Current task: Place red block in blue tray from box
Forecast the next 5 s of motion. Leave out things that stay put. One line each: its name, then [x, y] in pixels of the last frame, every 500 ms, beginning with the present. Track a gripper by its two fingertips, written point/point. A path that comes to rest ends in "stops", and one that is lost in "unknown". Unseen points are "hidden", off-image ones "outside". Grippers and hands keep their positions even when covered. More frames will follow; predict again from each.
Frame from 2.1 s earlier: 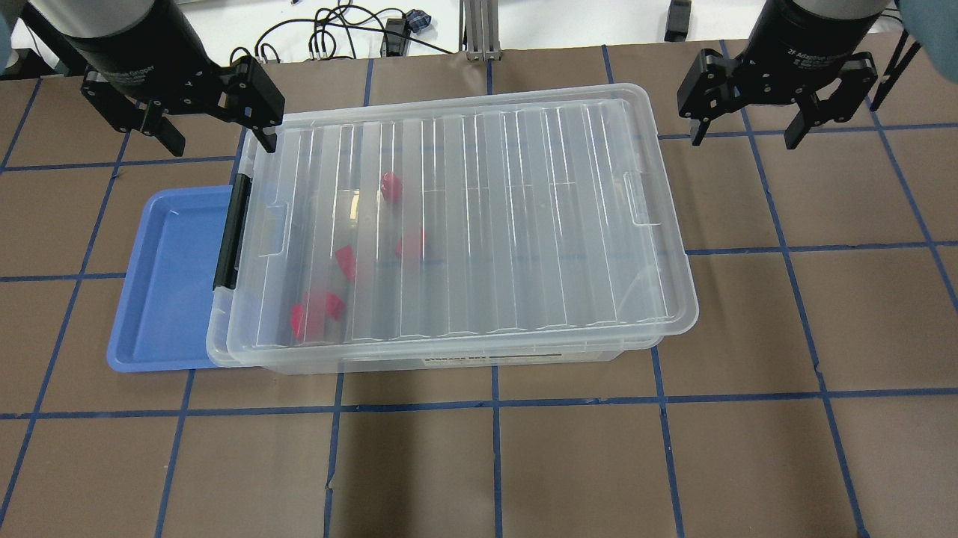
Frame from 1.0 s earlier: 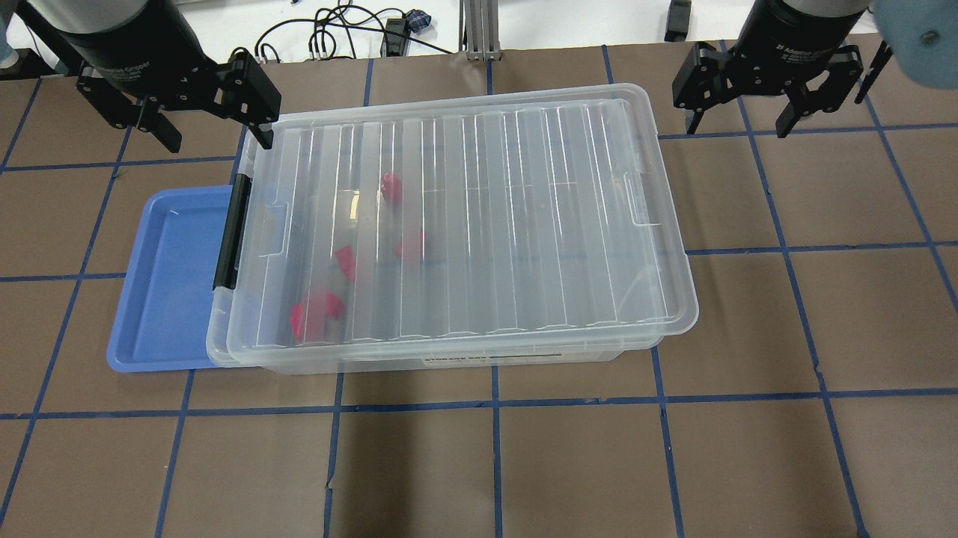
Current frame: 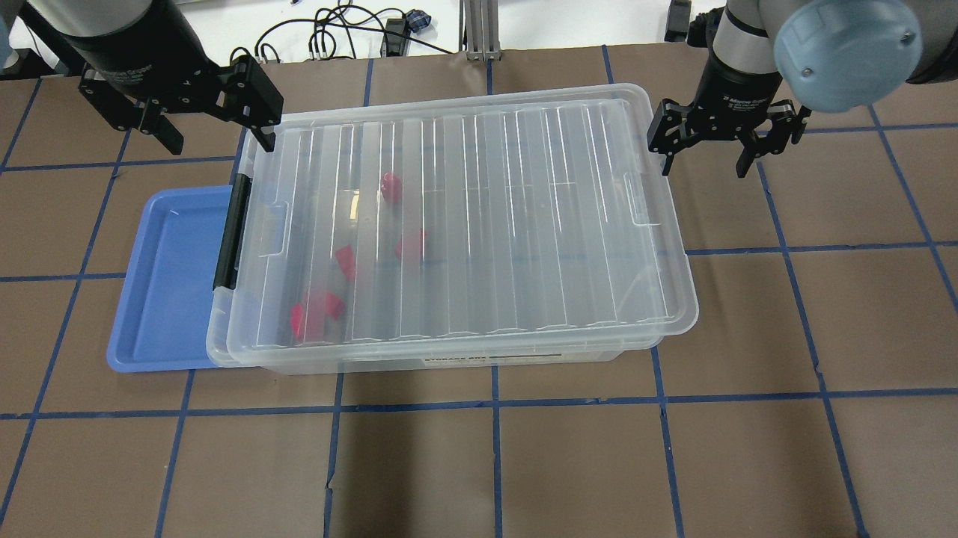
clear plastic lid: [455, 221] [455, 221] [458, 221] [471, 221] [495, 219] [525, 217] [555, 215] [584, 214] [608, 214] [616, 213] [624, 212]
robot's left gripper: [184, 147]/[269, 144] [184, 148]/[269, 144] [184, 146]/[269, 142] [185, 146]/[269, 142] [185, 147]/[269, 143] [185, 147]/[269, 143] [194, 151]/[276, 147] [222, 162]/[298, 157] [265, 197]/[331, 185] [291, 236]/[350, 220] [306, 251]/[361, 233]
robot's right gripper: [668, 170]/[737, 172] [656, 187]/[721, 189] [656, 189]/[720, 189] [669, 185]/[732, 185] [689, 179]/[752, 178] [718, 174]/[782, 171] [744, 170]/[809, 166] [775, 168]/[840, 159] [797, 168]/[863, 159] [814, 167]/[880, 156] [827, 147]/[897, 136]

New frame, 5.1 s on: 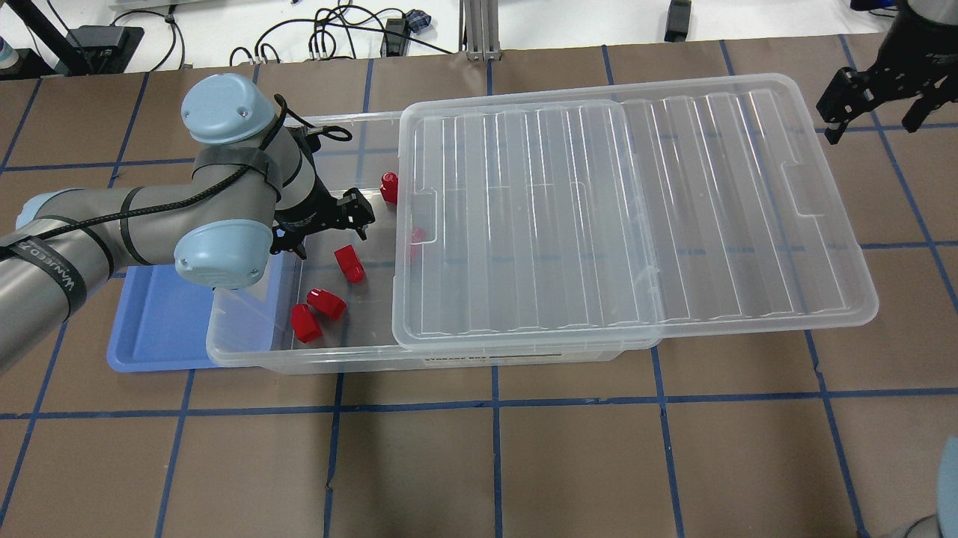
red block: [349, 263] [349, 263] [349, 263] [349, 263] [339, 258] [319, 238] [281, 210] [212, 201] [156, 229] [167, 261] [186, 277]
robot's left gripper: [307, 252]/[361, 234] [314, 259]/[366, 240] [325, 268]/[373, 251] [336, 268]/[371, 256] [338, 260]/[356, 254] [316, 240]/[336, 234] [291, 214]/[313, 208] [197, 199]/[220, 193] [151, 232]/[172, 227] [169, 262]/[188, 257] [187, 277]/[205, 272]
robot's right gripper: [834, 138]/[906, 127] [846, 109]/[924, 96] [835, 105]/[913, 90] [838, 103]/[918, 87] [841, 99]/[921, 84] [844, 97]/[925, 81] [840, 102]/[920, 87] [836, 106]/[915, 91] [852, 108]/[929, 96] [867, 114]/[943, 103] [880, 120]/[956, 111]

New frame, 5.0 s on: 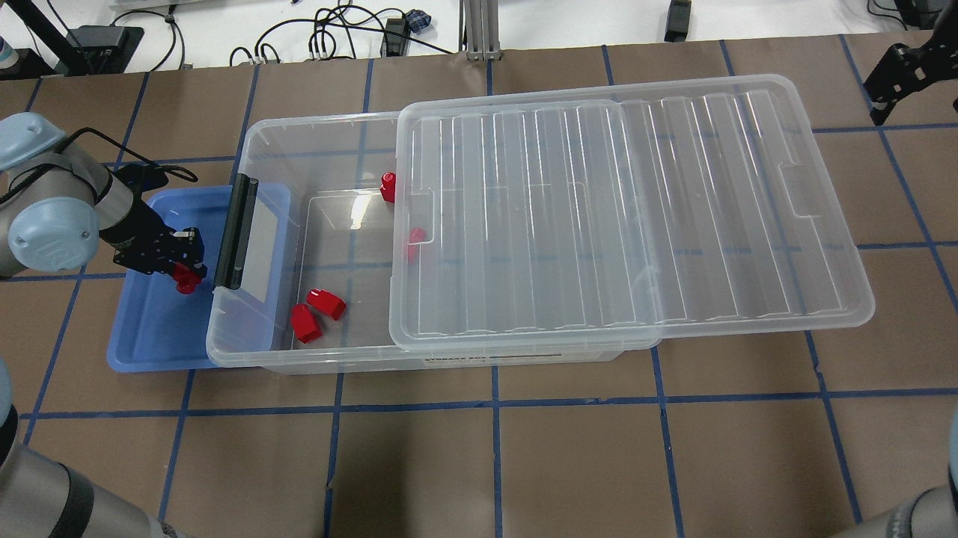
clear plastic lid: [624, 212] [624, 212] [624, 212] [624, 212] [624, 212] [624, 212] [588, 215] [537, 217] [494, 220] [468, 221] [460, 222]
robot's left gripper: [187, 277]/[205, 273] [176, 249]/[216, 242] [149, 216]/[205, 209] [169, 184]/[233, 177] [194, 173]/[265, 164] [200, 179]/[275, 169] [193, 179]/[269, 170] [180, 176]/[259, 170] [194, 192]/[270, 189] [193, 172]/[271, 170] [216, 165]/[291, 162]
robot's right gripper: [880, 119]/[956, 111] [885, 132]/outside [871, 150]/[943, 145] [860, 160]/[930, 156] [848, 178]/[917, 176] [836, 179]/[903, 177] [799, 179]/[866, 176] [748, 177]/[814, 175] [701, 176]/[766, 177] [684, 177]/[749, 178] [678, 178]/[743, 180]

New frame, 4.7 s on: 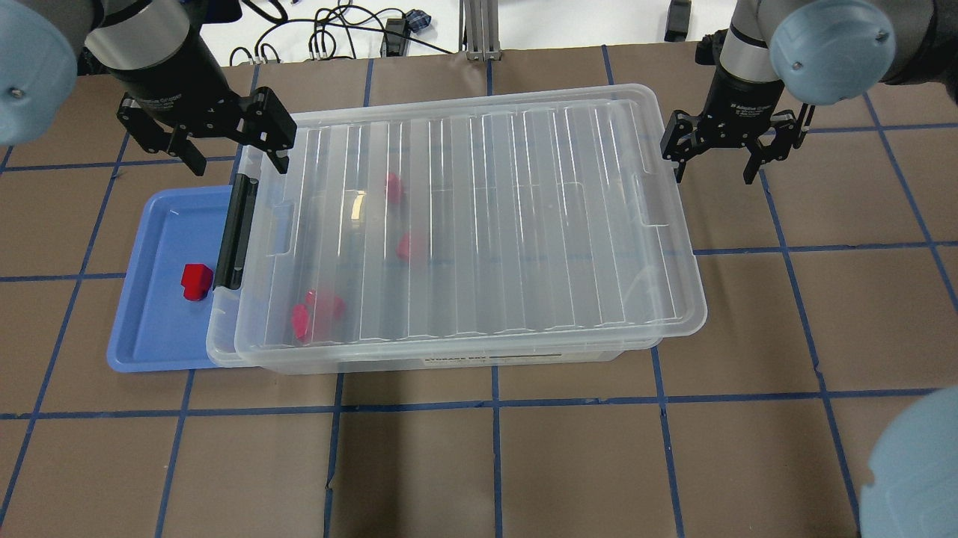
robot's left gripper: [205, 169]/[281, 167] [218, 163]/[293, 160] [224, 159]/[297, 156] [217, 154]/[292, 151] [218, 157]/[293, 155] stops
robot's right gripper: [680, 178]/[744, 180] [677, 178]/[741, 180] [669, 177]/[733, 178] [700, 141]/[768, 144] [708, 106]/[783, 109] [684, 135]/[764, 137] [687, 154]/[770, 155] [670, 155]/[751, 158] [678, 167]/[761, 169] [693, 190]/[778, 190] [694, 191]/[779, 191]

